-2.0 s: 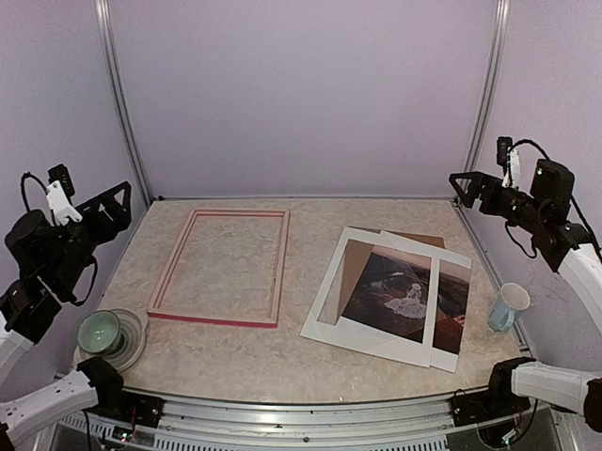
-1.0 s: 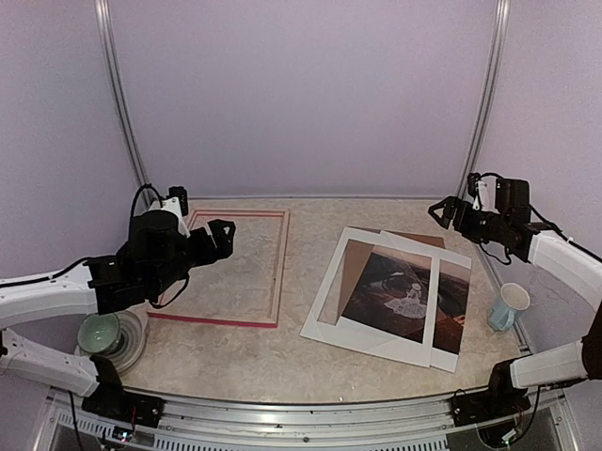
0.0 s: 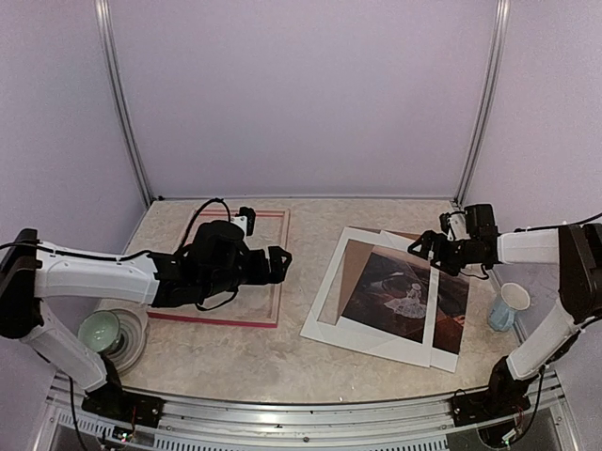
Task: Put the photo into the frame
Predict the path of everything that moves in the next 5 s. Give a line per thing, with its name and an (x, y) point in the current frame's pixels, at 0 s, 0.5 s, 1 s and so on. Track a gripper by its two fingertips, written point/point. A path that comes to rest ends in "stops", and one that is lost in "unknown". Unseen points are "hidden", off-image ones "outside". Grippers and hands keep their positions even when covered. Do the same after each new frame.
clear plastic sheet: (379, 286) (379, 286) (379, 286) (379, 286) (379, 286) (379, 286) (379, 285) (377, 283) (374, 279) (371, 276) (367, 270)
robot's left gripper: (255, 259)/(290, 258) (288, 276)/(322, 279) (300, 296)/(332, 302) (302, 301)/(334, 306) (303, 303)/(334, 308) (307, 303)/(336, 300) (306, 306)/(332, 295) (305, 307)/(326, 288) (310, 304)/(330, 284) (311, 302)/(327, 281) (317, 288)/(328, 265)
robot's right gripper: (409, 249)/(431, 263) (404, 261)/(426, 273) (401, 262)/(422, 275) (399, 261)/(418, 274) (401, 262)/(421, 275) (401, 262)/(421, 275) (400, 263)/(420, 276) (400, 264)/(418, 276) stops

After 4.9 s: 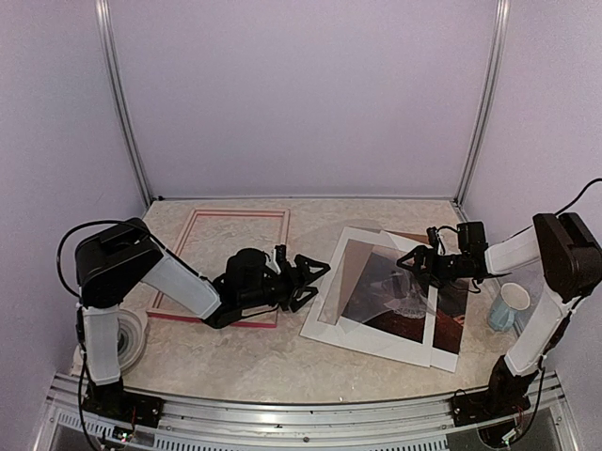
clear plastic sheet: (368, 271) (366, 267) (364, 265) (362, 263) (361, 262) (360, 261) (358, 262) (357, 269) (356, 275) stops
robot's left gripper: (317, 291)/(329, 268) (319, 283)/(326, 259) (318, 281)/(322, 257) (316, 274)/(318, 249) (316, 270)/(315, 245) (314, 263)/(310, 238) (314, 259)/(308, 234) (316, 258)/(310, 233) (311, 281)/(317, 256) (311, 285)/(320, 270) (317, 276)/(319, 273)

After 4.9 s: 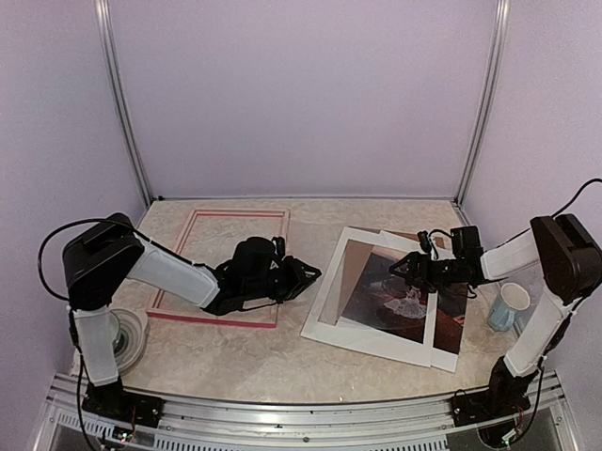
clear plastic sheet: (355, 276) (350, 274) (338, 270) (316, 266) (292, 265) (268, 265) (261, 267) (257, 268) (259, 263) (261, 254) (263, 245)
robot's left gripper: (315, 279)/(319, 274) (313, 282)/(315, 280) (304, 258)/(306, 257) (289, 249)/(290, 248) (274, 250)/(276, 249) (267, 253)/(268, 251) (261, 258)/(263, 254) (254, 267)/(261, 256) (233, 265)/(248, 245) (211, 281)/(229, 269) (229, 287)/(251, 284)
robot's right gripper: (390, 271)/(406, 281) (391, 272)/(407, 283) (376, 274)/(397, 272) (336, 301)/(360, 272) (323, 313)/(344, 276) (319, 310)/(334, 281) (321, 305)/(328, 289) (318, 294)/(318, 293) (318, 289)/(318, 289) (320, 265)/(320, 264) (310, 237)/(310, 237)

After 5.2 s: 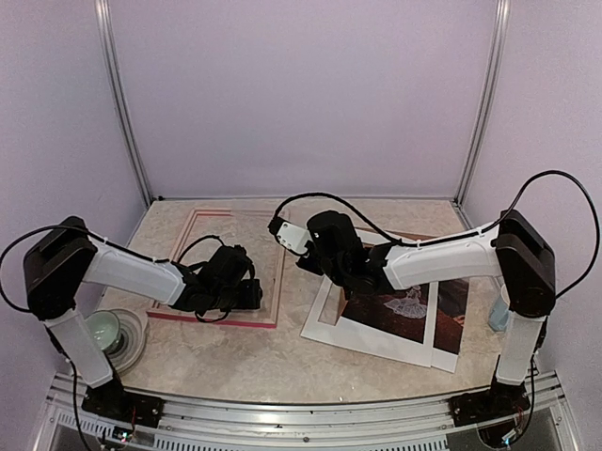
clear plastic sheet: (263, 241) (263, 239) (261, 238) (259, 238) (253, 238) (248, 244) (245, 254) (245, 263) (245, 269) stops
pink wooden picture frame: (226, 267) (231, 267) (243, 271) (246, 275) stops
robot's left gripper: (240, 294)/(261, 294) (262, 299)/(282, 301) (287, 308)/(306, 310) (284, 316)/(304, 319) (244, 288)/(277, 288) (148, 269)/(177, 249) (138, 271)/(168, 250) (135, 269)/(164, 248) (138, 277)/(167, 257) stops
robot's right gripper: (304, 235)/(304, 235) (302, 232)/(302, 232) (299, 228)/(299, 228) (297, 227)/(297, 227) (286, 222)/(286, 222) (274, 230)/(274, 230) (261, 252)/(261, 252) (258, 267)/(258, 267) (260, 274)/(260, 274) (253, 278)/(253, 277) (255, 285)/(255, 284)

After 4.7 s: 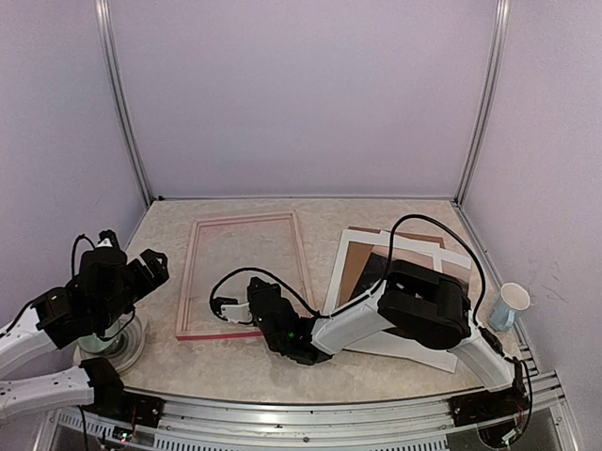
robot's right gripper: (255, 281)/(255, 281) (254, 287)/(254, 287) (256, 291)/(256, 291) (254, 295)/(253, 294) (253, 298)/(253, 297) (252, 300)/(252, 299) (252, 305)/(252, 303) (253, 308)/(253, 306) (250, 298)/(250, 297) (252, 274)/(252, 274) (259, 273)/(259, 273)

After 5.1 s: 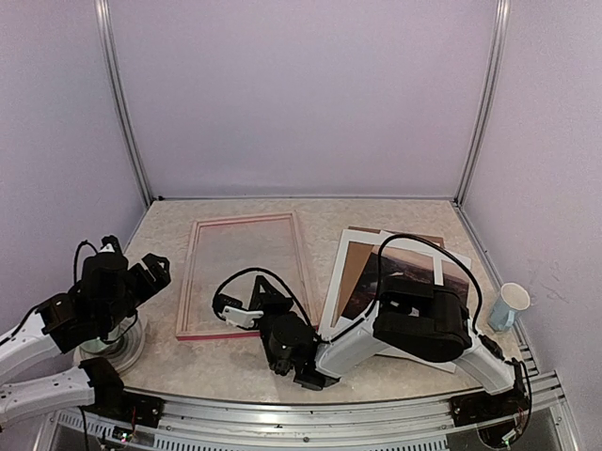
clear plastic sheet: (250, 263) (251, 267) (261, 256) (249, 234) (247, 253) (247, 255) (248, 203) (247, 239) (246, 267) stops
robot's right gripper: (259, 280)/(259, 279) (262, 290)/(262, 290) (272, 274)/(272, 273) (260, 217)/(260, 217) (262, 279)/(262, 278) (259, 280)/(259, 280) (249, 205)/(249, 205) (256, 277)/(256, 277) (257, 267)/(257, 267) (253, 270)/(253, 270) (249, 277)/(249, 276)

